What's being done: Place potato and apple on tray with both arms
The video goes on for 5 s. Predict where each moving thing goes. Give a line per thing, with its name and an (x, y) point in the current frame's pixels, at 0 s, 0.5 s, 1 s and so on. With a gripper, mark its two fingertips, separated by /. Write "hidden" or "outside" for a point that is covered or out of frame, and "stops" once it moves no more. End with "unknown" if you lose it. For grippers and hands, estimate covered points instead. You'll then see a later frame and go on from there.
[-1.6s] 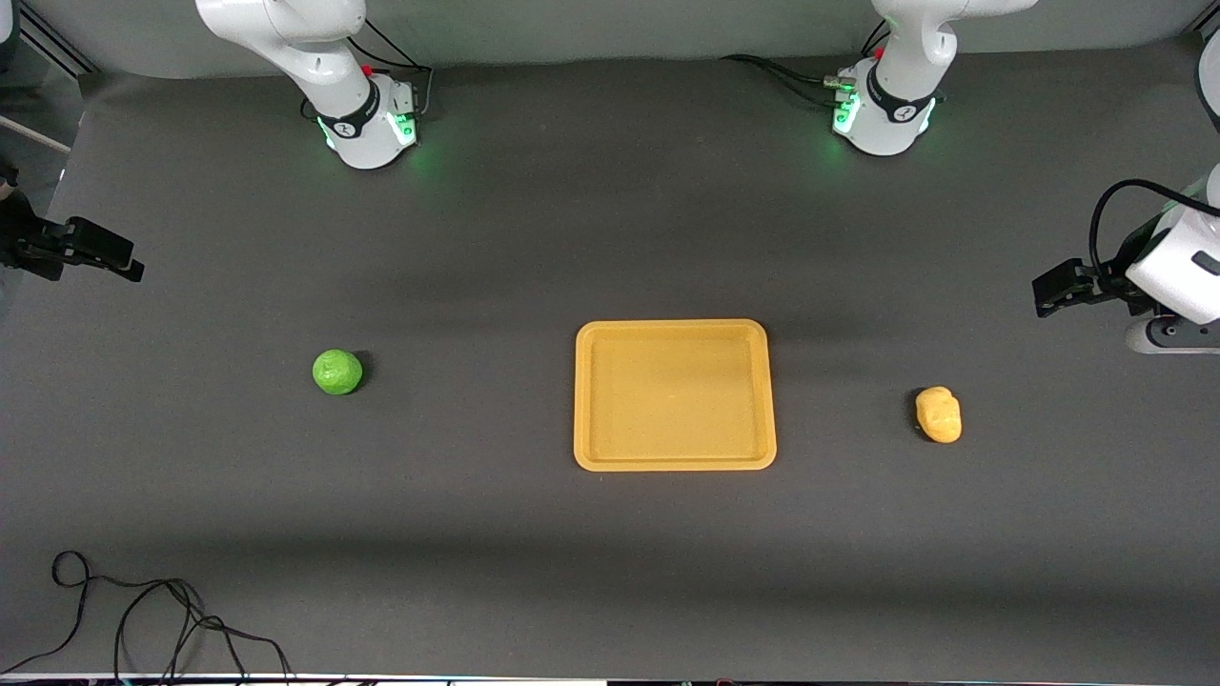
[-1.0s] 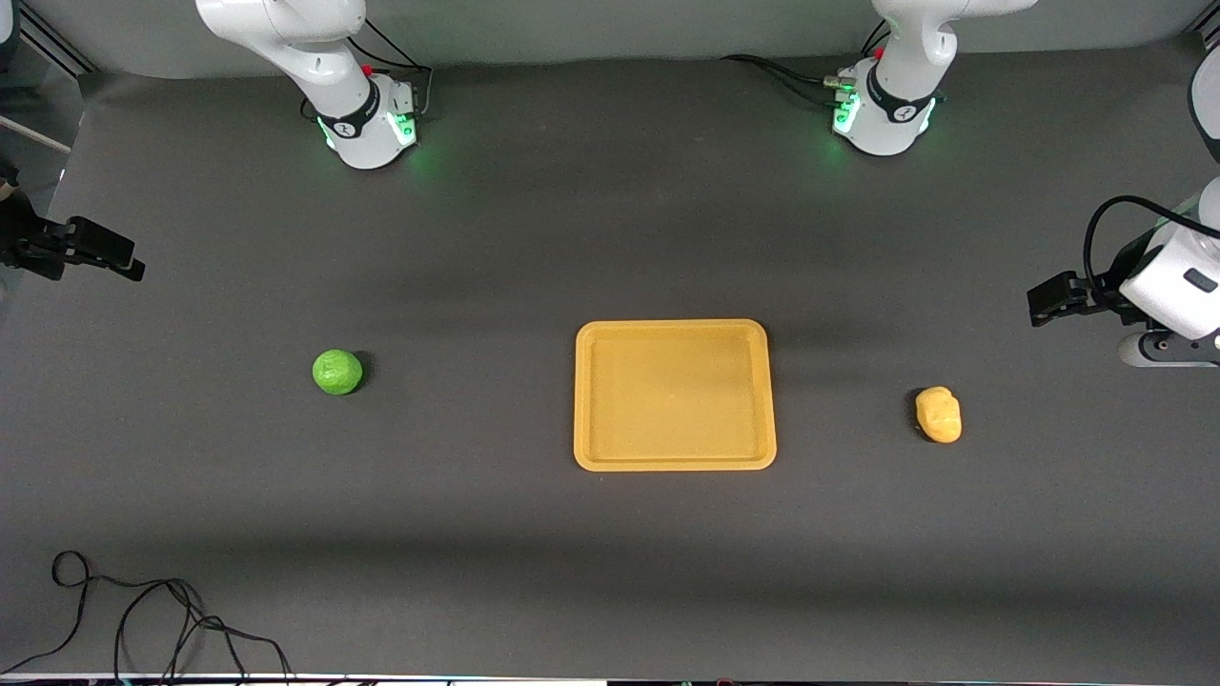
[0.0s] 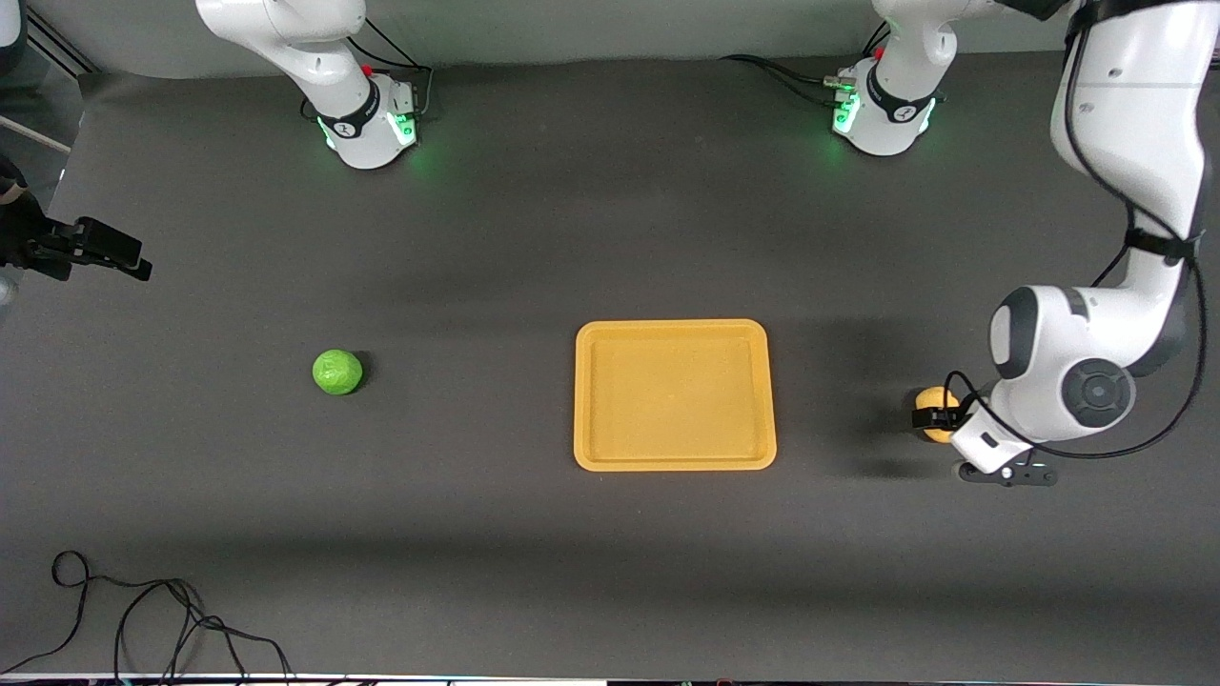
yellow potato: (938, 414) (926, 411) (914, 408) hidden hidden hidden hidden (743, 394) stops
robot's left gripper: (923, 422)/(978, 424) (909, 422)/(961, 425) (909, 423)/(945, 420) (787, 397)/(823, 388) (736, 399)/(769, 389) (725, 400)/(768, 387) (761, 411)/(815, 397) (898, 399)/(967, 389) (1030, 319)/(1108, 318) (1031, 299)/(1110, 300) (1043, 296)/(1125, 298)
robot's right gripper: (72, 273)/(146, 273) (78, 269)/(152, 269) (77, 270)/(151, 269) (77, 270)/(151, 269) (78, 270)/(152, 270) (77, 270)/(151, 270) (85, 278)/(159, 276) (164, 320)/(230, 317) (259, 357)/(314, 352) (288, 375)/(339, 371) (304, 377)/(353, 374)

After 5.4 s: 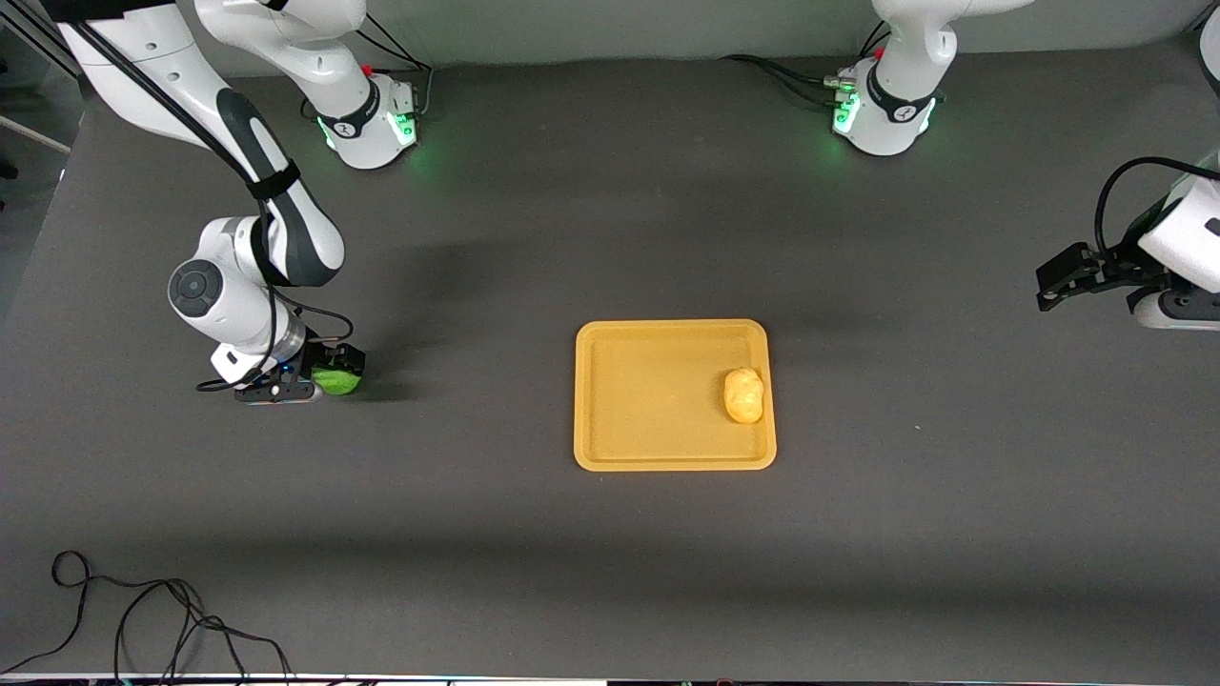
green apple: (337, 372) (334, 375) (284, 372) (481, 378) (647, 351) (666, 376) (663, 393) stops
robot's left gripper: (1045, 304)/(1128, 306) (1041, 306)/(1122, 308) (1041, 307)/(1122, 310) (1045, 316)/(1124, 318) (1053, 322)/(1130, 324) stops
robot's right gripper: (309, 374)/(357, 372) (313, 379)/(349, 377) (252, 374)/(296, 370) (458, 378)/(505, 382) (633, 351)/(676, 358) (643, 383)/(682, 388) (643, 392)/(681, 397) (632, 393)/(682, 401) (545, 378)/(608, 390) (312, 377)/(386, 375) (163, 321)/(235, 320)

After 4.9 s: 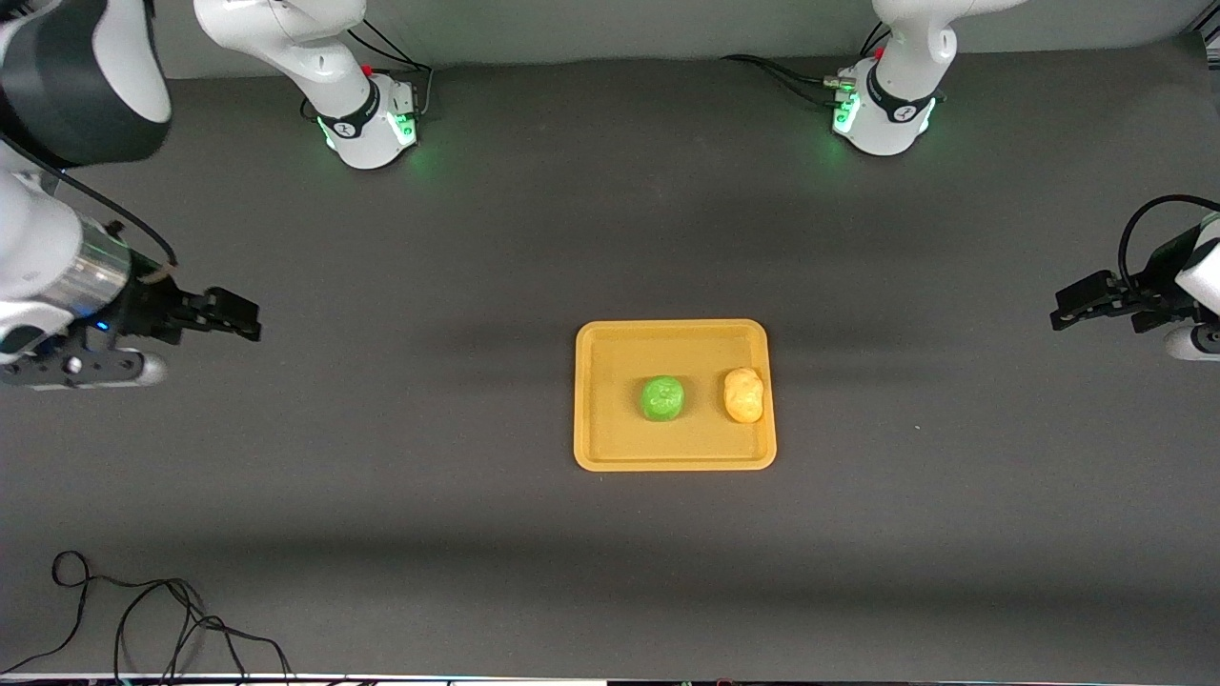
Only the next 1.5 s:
robot's right gripper: (184, 338)/(258, 335) (90, 304)/(160, 308) (85, 299)/(155, 302) (88, 294)/(158, 297)

